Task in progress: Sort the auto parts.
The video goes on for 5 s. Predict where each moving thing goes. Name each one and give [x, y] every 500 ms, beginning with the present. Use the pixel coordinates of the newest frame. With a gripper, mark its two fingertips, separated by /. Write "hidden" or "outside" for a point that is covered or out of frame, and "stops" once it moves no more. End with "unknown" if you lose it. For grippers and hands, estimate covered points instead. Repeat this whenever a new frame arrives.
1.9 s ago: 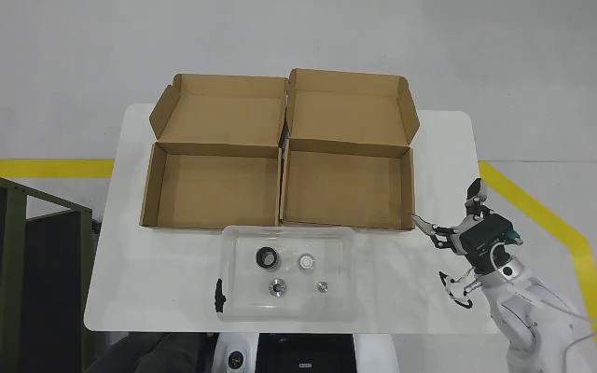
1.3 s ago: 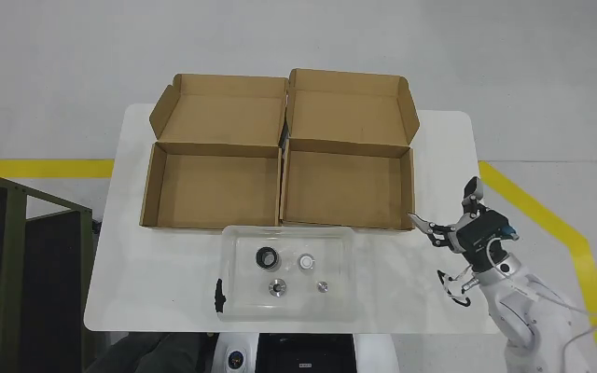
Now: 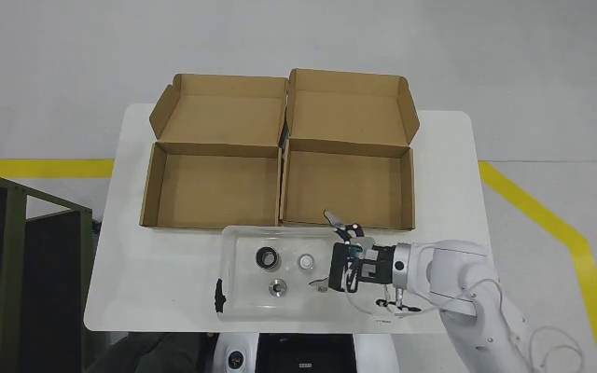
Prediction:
small white bottle: [306, 262] [306, 262] [306, 262] [306, 262] [306, 262] [303, 261] [298, 251] [301, 231] [303, 211] [304, 195] [302, 182]
robot's right gripper: [312, 288]/[322, 216] [294, 304]/[296, 232] [293, 309]/[293, 240] [296, 303]/[297, 239] [296, 283]/[298, 245] [292, 271]/[292, 255] [288, 264]/[288, 246] [285, 249]/[286, 229] [291, 223]/[293, 203] [300, 199]/[304, 181] [301, 183]/[306, 167]

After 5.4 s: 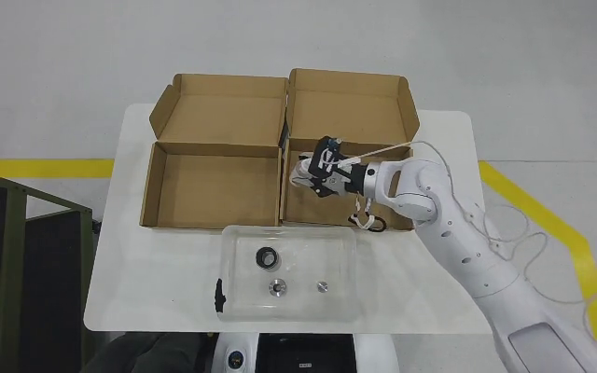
robot's right gripper: [294, 178]/[299, 164] [297, 166]/[302, 154] [297, 169]/[304, 155] [291, 179]/[309, 137] [295, 192]/[312, 129] [302, 230]/[317, 161] [303, 276]/[311, 205] [308, 305]/[309, 235] [315, 310]/[313, 245] [319, 304]/[316, 246] [320, 305]/[316, 252]

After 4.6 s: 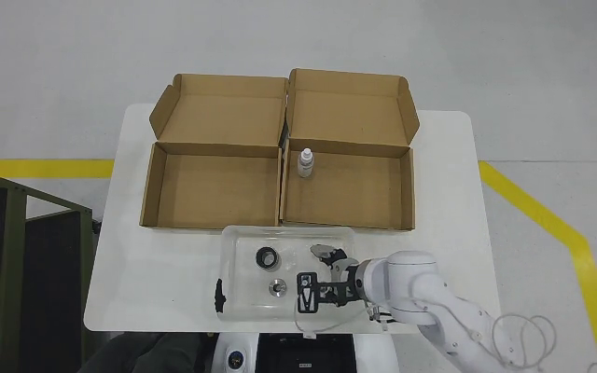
small metal-capped part with tan base: [322, 286] [322, 286] [322, 286] [318, 286] [313, 285] [302, 276] [290, 256] [293, 226] [305, 201] [314, 189] [320, 181]
robot's right gripper: [320, 304]/[317, 247] [320, 304]/[316, 253] [321, 302]/[317, 263] [322, 297]/[318, 273] [316, 290]/[315, 281] [298, 284]/[296, 275] [285, 261]/[285, 251] [289, 233]/[291, 222] [303, 206]/[306, 195] [312, 192]/[317, 180] [314, 186]/[318, 175]

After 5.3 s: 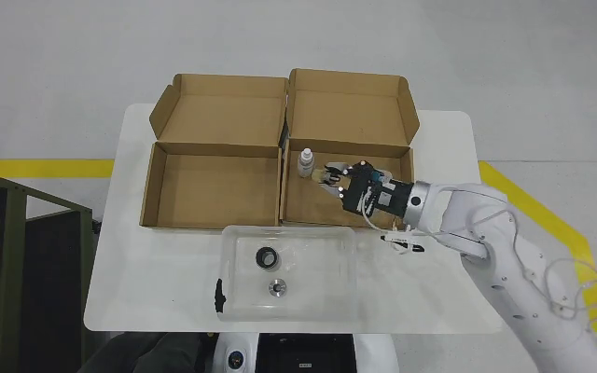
robot's right gripper: [321, 181]/[324, 171] [326, 182]/[329, 173] [325, 180]/[328, 172] [325, 179]/[327, 172] [318, 190]/[325, 168] [322, 192]/[334, 158] [318, 215]/[331, 174] [286, 264]/[289, 216] [264, 282]/[261, 235] [258, 288]/[254, 239] [262, 283]/[260, 235]

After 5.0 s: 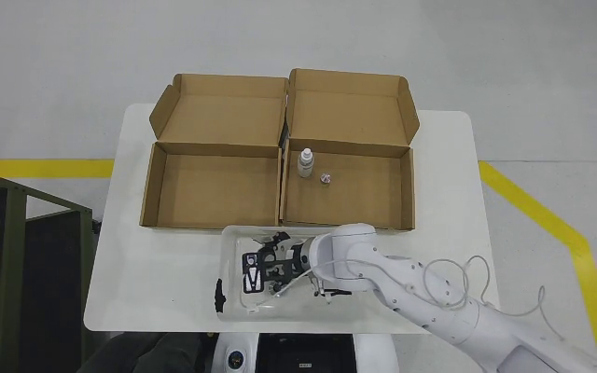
black cylindrical sleeve: [268, 258] [268, 258] [261, 258] [255, 257] [249, 256] [247, 247] [244, 228] [240, 200] [241, 189] [242, 178] [249, 172]
robot's right gripper: [262, 283]/[260, 235] [263, 280]/[261, 235] [259, 273]/[257, 244] [253, 272]/[251, 246] [248, 271]/[246, 243] [246, 261]/[244, 232] [241, 249]/[241, 218] [235, 216]/[237, 187] [232, 191]/[237, 165] [234, 184]/[240, 161] [244, 180]/[250, 158]

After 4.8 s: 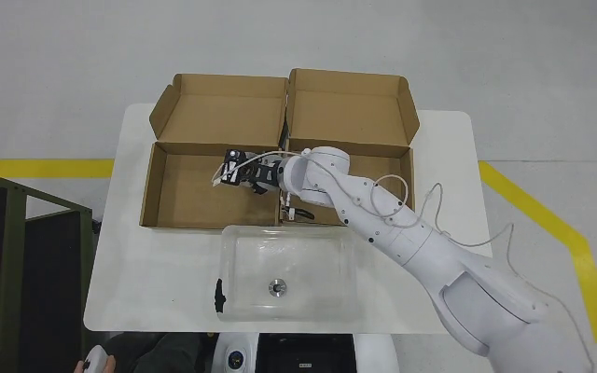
robot's right gripper: [241, 182]/[246, 159] [247, 180]/[253, 159] [244, 184]/[253, 150] [235, 195]/[243, 141] [239, 246]/[240, 183] [251, 273]/[248, 207] [264, 294]/[259, 232] [268, 306]/[260, 253] [275, 309]/[266, 258] [274, 304]/[267, 264] [268, 294]/[264, 275]

